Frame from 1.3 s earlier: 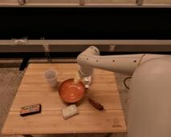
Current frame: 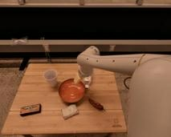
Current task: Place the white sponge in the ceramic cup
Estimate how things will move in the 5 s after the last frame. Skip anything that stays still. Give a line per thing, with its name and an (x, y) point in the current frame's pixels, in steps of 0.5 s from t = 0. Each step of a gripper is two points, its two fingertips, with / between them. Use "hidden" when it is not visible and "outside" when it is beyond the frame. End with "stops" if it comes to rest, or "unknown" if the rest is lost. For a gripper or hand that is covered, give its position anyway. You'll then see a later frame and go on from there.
robot's right gripper: (75, 83)/(90, 75) (75, 83)/(90, 75) (75, 84)/(90, 75) (74, 99)/(85, 85) (79, 123)/(86, 102) (78, 127)/(83, 106) (74, 122)/(79, 103) (74, 121)/(79, 102) (74, 118)/(79, 100) (73, 117)/(78, 102) (75, 111)/(76, 107)

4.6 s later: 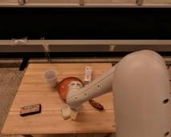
white sponge: (70, 112) (69, 111) (69, 111) (65, 105) (58, 96) (53, 83) (52, 74) (52, 71) (53, 70) (54, 71) (52, 74)
robot's right gripper: (73, 116)/(77, 103) (75, 110)/(76, 108) (76, 109)/(76, 108) (75, 104)/(75, 103) (67, 94)/(67, 93) (61, 81)/(62, 79) (59, 72)/(60, 71) (60, 68)/(60, 67) (61, 68)/(61, 67) (60, 74)/(65, 65) (56, 80)/(64, 64)

